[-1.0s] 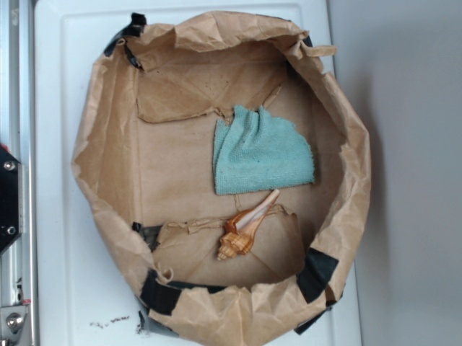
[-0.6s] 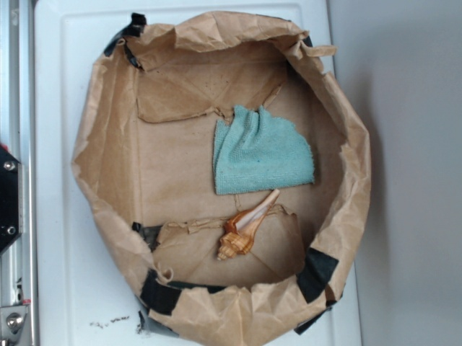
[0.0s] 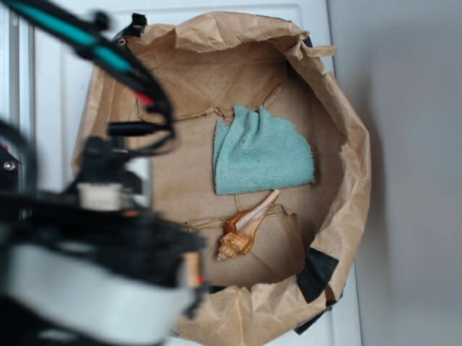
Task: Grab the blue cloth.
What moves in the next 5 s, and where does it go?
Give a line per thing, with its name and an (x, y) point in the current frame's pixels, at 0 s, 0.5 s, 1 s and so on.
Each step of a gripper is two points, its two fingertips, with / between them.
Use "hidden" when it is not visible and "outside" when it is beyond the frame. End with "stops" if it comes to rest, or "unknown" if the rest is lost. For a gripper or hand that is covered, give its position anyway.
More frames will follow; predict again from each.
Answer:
orange spiral seashell: (244, 228) (244, 228) hidden hidden (252, 239) (254, 243) (227, 229) (246, 240) (258, 247) stops
robot's right gripper: (132, 207)/(132, 317) (165, 206)/(162, 315) (222, 180)/(231, 267) (246, 159)/(275, 225) (256, 171)/(284, 227) (267, 195)/(289, 241) (254, 211)/(264, 235) (222, 206)/(229, 227) (241, 175)/(258, 214) (263, 159)/(293, 221) (258, 168)/(283, 226)

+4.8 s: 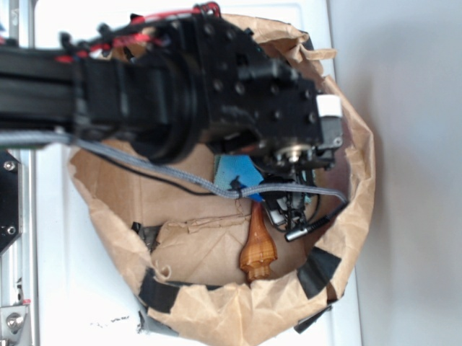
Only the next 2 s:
blue cloth: (261, 158) (261, 158) (261, 156) (259, 155) (240, 146)
robot's right gripper: (257, 165)/(282, 225) (265, 171)/(290, 224) (270, 186)/(282, 213) (267, 194)/(274, 209) (256, 185)/(264, 202)

